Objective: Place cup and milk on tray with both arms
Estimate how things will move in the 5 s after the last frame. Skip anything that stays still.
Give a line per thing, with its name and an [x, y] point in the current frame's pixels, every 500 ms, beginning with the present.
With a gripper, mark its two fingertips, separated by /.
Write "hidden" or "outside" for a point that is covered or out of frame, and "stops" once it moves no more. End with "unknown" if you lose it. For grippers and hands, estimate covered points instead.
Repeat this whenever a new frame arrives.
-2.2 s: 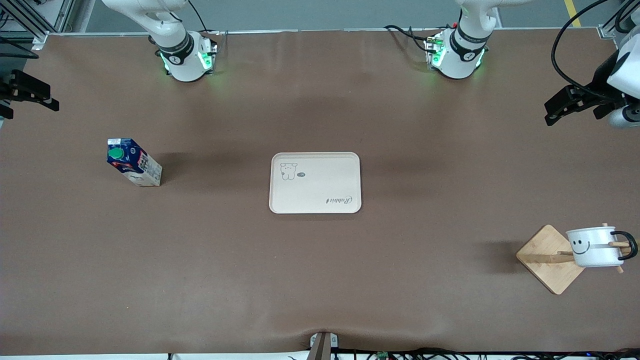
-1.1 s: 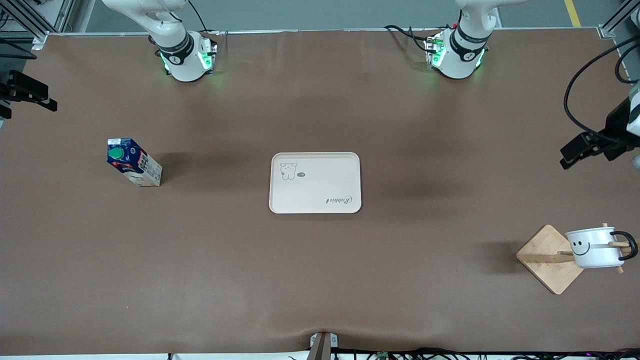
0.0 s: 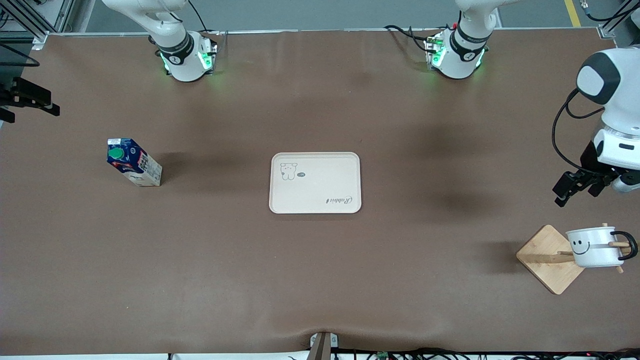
white smiley cup: [597, 247] [597, 247] [597, 247] [597, 248] [598, 251] [598, 254] [595, 255] [588, 245] [541, 230] [493, 214] [443, 199]
robot's left gripper: [560, 205]/[590, 195] [559, 222]/[586, 212] [562, 235]/[590, 225] [563, 245]/[585, 238] [560, 250]/[574, 245] [566, 251]/[570, 250] [564, 253]/[567, 252] [562, 239]/[566, 238] [537, 217]/[540, 217] [505, 202]/[508, 202] [411, 181]/[414, 181]
robot's right gripper: [14, 118]/[56, 111] [12, 119]/[55, 112] [15, 133]/[57, 128] [22, 142]/[62, 137] stops

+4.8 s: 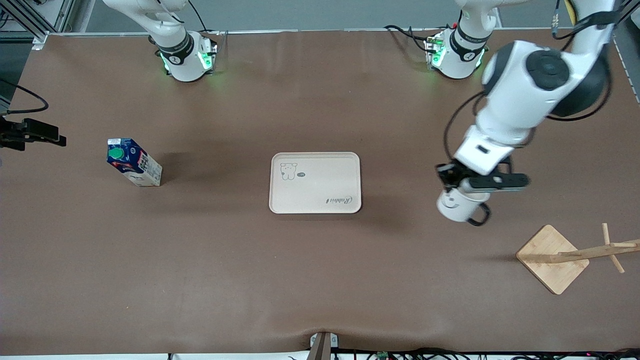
white smiley cup: [461, 204] [408, 188] [355, 172] [347, 166] stops
blue and white milk carton: [134, 163] [134, 163] [134, 163] [134, 163] [134, 163] [134, 163] [138, 159] [163, 150] [236, 162] [278, 170] [290, 173]
robot's left gripper: [445, 189]/[448, 189] [353, 170]/[356, 169] [330, 166]/[332, 165] [331, 166]/[333, 165] [330, 176]/[342, 170] [337, 182]/[365, 170] [424, 188]/[459, 174] [522, 167]/[567, 157] [548, 142]/[595, 134] [536, 121]/[580, 115] [540, 115]/[583, 112]
robot's right gripper: [23, 146]/[62, 142] [26, 149]/[64, 145] [43, 161]/[77, 159] [78, 164]/[108, 162] [95, 155]/[123, 153] [106, 153]/[134, 151] [114, 150]/[135, 149] [150, 132]/[173, 132] [233, 151]/[255, 151] [268, 159]/[289, 160] [282, 164]/[302, 165]

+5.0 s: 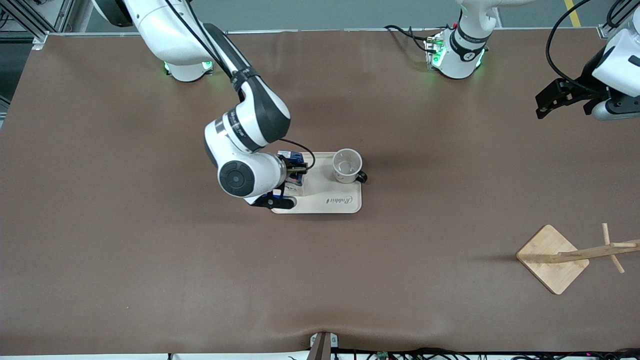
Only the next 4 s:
robot's right gripper: [281, 164]/[302, 165] [282, 162]/[302, 163] [277, 159]/[300, 159] [274, 160]/[303, 160] [265, 161]/[296, 160] [169, 157]/[201, 160] [50, 135]/[87, 140] [45, 123]/[84, 128] [20, 113]/[63, 116]

